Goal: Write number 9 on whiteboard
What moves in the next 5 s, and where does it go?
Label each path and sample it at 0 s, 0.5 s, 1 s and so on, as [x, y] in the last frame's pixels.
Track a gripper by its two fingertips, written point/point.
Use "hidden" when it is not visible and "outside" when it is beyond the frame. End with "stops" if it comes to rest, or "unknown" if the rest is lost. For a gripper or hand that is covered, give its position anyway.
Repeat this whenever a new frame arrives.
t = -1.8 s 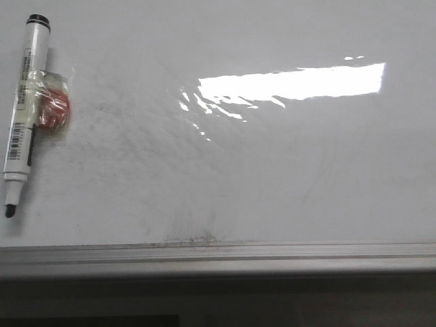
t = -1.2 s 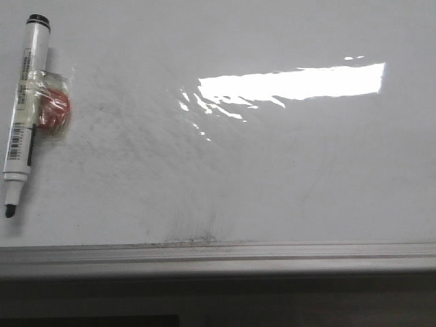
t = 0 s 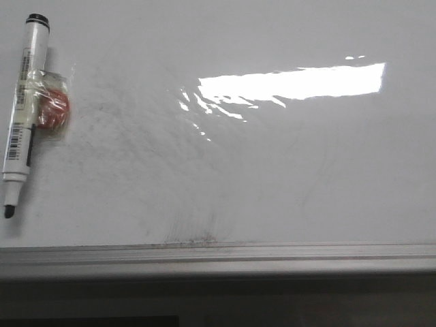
white marker with taped red magnet: [29, 114] [29, 114] [29, 114] [29, 114] [29, 114] [45, 113] [81, 110] [115, 91] [138, 68] [159, 49] [219, 17]
left gripper: outside outside outside outside [24, 107]/[13, 110] [55, 163]/[41, 156] [75, 187]/[61, 168] [99, 187]/[82, 156] [76, 149]/[60, 120] [40, 108]/[26, 84] outside
right gripper: outside outside outside outside outside outside outside [234, 48]/[297, 53] [164, 34]/[231, 38] [168, 18]/[225, 22] outside

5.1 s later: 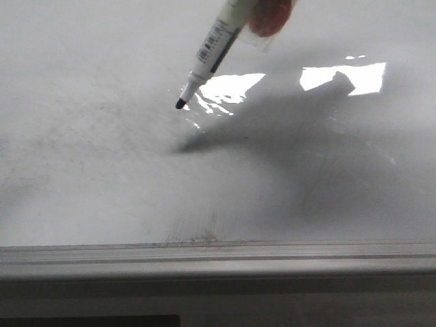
white marker with taped red magnet: [243, 7] [211, 0] [240, 0] [233, 59] [124, 72] [80, 58] [67, 58] [48, 87] [49, 112] [57, 118] [59, 118]
left gripper: outside outside outside [3, 46]/[0, 34] [58, 94]/[49, 72] [70, 112]/[52, 85] [64, 117]/[44, 97] [53, 130]/[37, 128] [67, 145]/[51, 151] [82, 153]/[65, 158] outside
right gripper: outside outside outside [230, 40]/[269, 42] [118, 31]/[171, 40] [74, 14]/[133, 29] [43, 5]/[137, 30] [35, 7]/[148, 35] [41, 9]/[149, 34] [42, 10]/[150, 35] outside

